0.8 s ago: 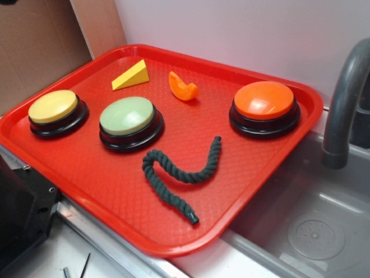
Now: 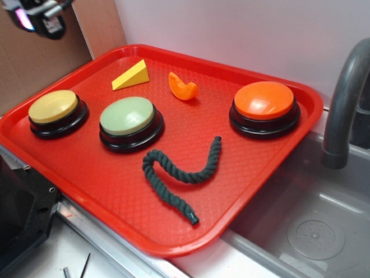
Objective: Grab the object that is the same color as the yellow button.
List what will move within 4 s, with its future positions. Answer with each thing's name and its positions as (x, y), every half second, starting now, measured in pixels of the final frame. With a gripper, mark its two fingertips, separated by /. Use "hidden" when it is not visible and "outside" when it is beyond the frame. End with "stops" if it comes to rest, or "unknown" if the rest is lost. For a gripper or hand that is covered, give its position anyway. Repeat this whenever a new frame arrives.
yellow wedge block: (133, 77) (133, 77) (133, 77) (133, 77) (133, 77) (133, 77) (127, 59) (120, 36) (113, 14)
robot's right gripper: (44, 49)/(65, 56) (94, 44)/(104, 59) (115, 54)/(130, 68) (128, 70)/(141, 84) (127, 69)/(140, 83) (143, 76)/(152, 93) (148, 81)/(157, 96) (142, 76)/(149, 90) (127, 33)/(145, 37)

